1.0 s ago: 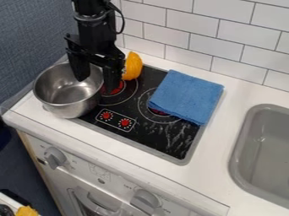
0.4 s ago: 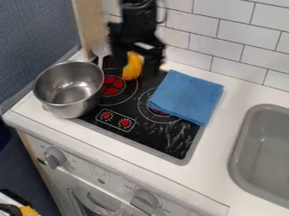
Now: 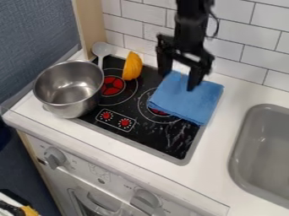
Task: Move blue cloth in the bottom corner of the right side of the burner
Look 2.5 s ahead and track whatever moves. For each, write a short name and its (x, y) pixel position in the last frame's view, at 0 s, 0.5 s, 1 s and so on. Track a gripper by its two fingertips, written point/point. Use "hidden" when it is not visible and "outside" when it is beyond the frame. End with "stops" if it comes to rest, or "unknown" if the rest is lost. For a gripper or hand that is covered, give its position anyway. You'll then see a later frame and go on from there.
blue cloth: (186, 97) (186, 99) (181, 107) (162, 128) (153, 142) (154, 142)
black robot gripper: (163, 76)/(191, 90) (167, 92)/(192, 105) (162, 101)/(188, 115) (137, 135)/(162, 155) (123, 152)/(148, 174) (130, 122)/(158, 144)

